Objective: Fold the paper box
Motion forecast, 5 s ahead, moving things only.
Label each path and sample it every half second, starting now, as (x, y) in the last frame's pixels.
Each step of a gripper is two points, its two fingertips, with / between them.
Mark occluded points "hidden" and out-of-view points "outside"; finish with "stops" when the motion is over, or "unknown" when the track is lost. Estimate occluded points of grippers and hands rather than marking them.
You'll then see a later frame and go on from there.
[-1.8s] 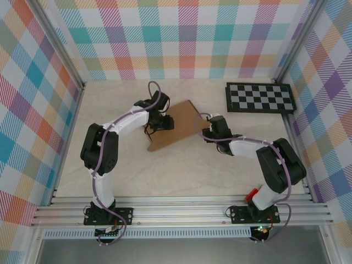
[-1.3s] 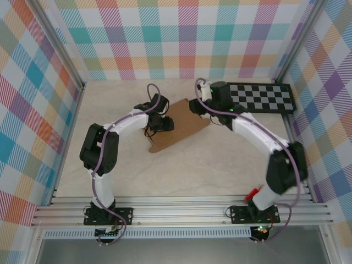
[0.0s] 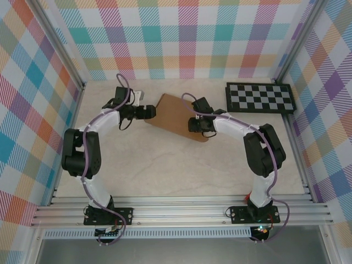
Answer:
robot's left gripper: (141, 114)/(155, 113) (147, 119)/(158, 120) (147, 126)/(159, 126) (151, 132)/(157, 132) (152, 130)/(158, 128) (147, 126)/(158, 127) (151, 134)/(160, 133) (153, 133)/(158, 132) (153, 134)/(156, 134) stops
robot's right gripper: (192, 127)/(199, 127) (195, 125)/(201, 125) (194, 125)/(201, 124) (194, 124)/(201, 124) (194, 124)/(201, 124) (194, 124)/(201, 124) (194, 124)/(201, 124) (194, 123)/(201, 123) (194, 123)/(201, 123) (202, 122)/(212, 122) (206, 132)/(216, 134)

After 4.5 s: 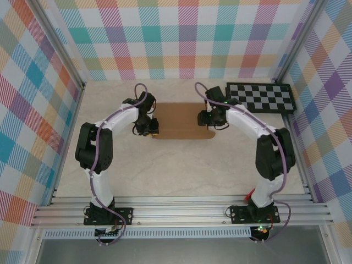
brown cardboard box: (180, 120) (180, 120) (180, 120) (180, 120) (181, 119) (181, 119) (182, 119) (182, 118) (182, 118) (182, 116) (181, 112)
robot's left gripper: (153, 135)/(156, 134) (152, 135)/(157, 134) (153, 136)/(157, 135) (153, 136)/(158, 135) (155, 133)/(161, 132) (156, 134)/(162, 133) (155, 138)/(162, 138) (154, 135)/(160, 136) (156, 133)/(160, 134) (153, 137)/(161, 137) (149, 121)/(160, 121)
robot's right gripper: (201, 122)/(211, 122) (206, 132)/(216, 133) (202, 133)/(211, 135) (201, 132)/(207, 135) (202, 129)/(209, 131) (203, 128)/(210, 130) (203, 127)/(209, 128) (204, 128)/(210, 128) (204, 126)/(210, 126) (204, 125)/(210, 125) (204, 120)/(211, 120)

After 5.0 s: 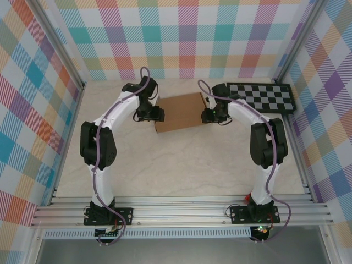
robot's left gripper: (149, 121)/(160, 121) (153, 97)/(164, 98) (158, 105)/(168, 107) stops

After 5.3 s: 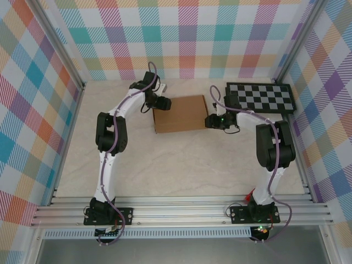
brown cardboard box: (180, 114) (181, 114) (181, 114) (181, 114) (181, 113) (181, 112) (179, 111) (178, 113) (177, 113) (175, 113) (173, 113)
robot's left gripper: (159, 106)/(169, 108) (159, 106)/(169, 108) (159, 107)/(169, 108) (159, 107)/(169, 108) (159, 107)/(169, 108) (159, 107)/(169, 108) (158, 110)/(167, 110) (157, 118)/(166, 116) (157, 118)/(166, 116) (154, 119)/(164, 116) (154, 120)/(164, 116)
robot's right gripper: (205, 125)/(210, 125) (207, 125)/(210, 126) (207, 124)/(210, 125) (208, 126)/(212, 127) (209, 125)/(212, 125) (196, 123)/(199, 124) (191, 120)/(193, 121) (191, 126)/(193, 127) (173, 135)/(175, 136) (177, 139)/(178, 139) (177, 139)/(178, 140)

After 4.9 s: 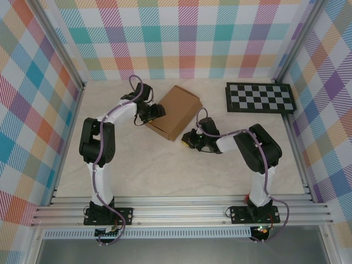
brown cardboard box: (174, 113) (172, 113) (169, 113) (169, 113) (169, 113) (169, 115) (168, 116) (168, 116) (169, 116) (169, 117) (171, 120)
robot's left gripper: (154, 120)/(164, 116) (152, 120)/(162, 116) (151, 120)/(162, 115) (132, 115)/(141, 108) (140, 123)/(149, 116) (137, 130)/(145, 121) (138, 134)/(147, 125) (139, 134)/(148, 125) (140, 135)/(148, 125) (141, 135)/(149, 126) (137, 132)/(147, 124)
robot's right gripper: (181, 140)/(181, 141) (167, 136)/(168, 137) (178, 139)/(179, 139) (180, 138)/(181, 139) (175, 136)/(176, 137) (173, 137)/(174, 138) (185, 139)/(186, 140) (181, 139)/(182, 140) (177, 140)/(177, 141) (179, 145)/(180, 147) (195, 139)/(196, 141)

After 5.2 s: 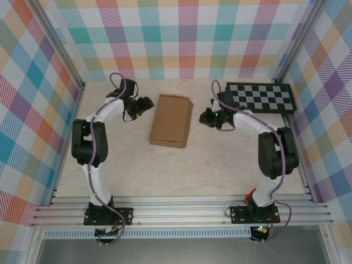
brown cardboard box: (171, 121) (171, 121) (171, 121) (170, 121) (170, 120) (171, 123) (173, 127) (173, 126) (173, 126) (175, 125) (177, 125)
robot's left gripper: (141, 115)/(151, 108) (151, 105)/(160, 99) (157, 103)/(167, 98) (164, 103)/(173, 98) (165, 103)/(174, 99) (166, 104)/(175, 100) (162, 108)/(172, 103) (141, 130)/(152, 122) (150, 142)/(161, 135) (154, 142)/(164, 135) (154, 133)/(166, 127)
robot's right gripper: (200, 122)/(201, 122) (199, 106)/(199, 106) (196, 108)/(196, 108) (193, 107)/(193, 108) (191, 108)/(192, 108) (193, 112)/(194, 113) (201, 123)/(202, 124) (193, 146)/(194, 147) (190, 152)/(190, 153) (182, 152)/(183, 152) (180, 154)/(181, 155)

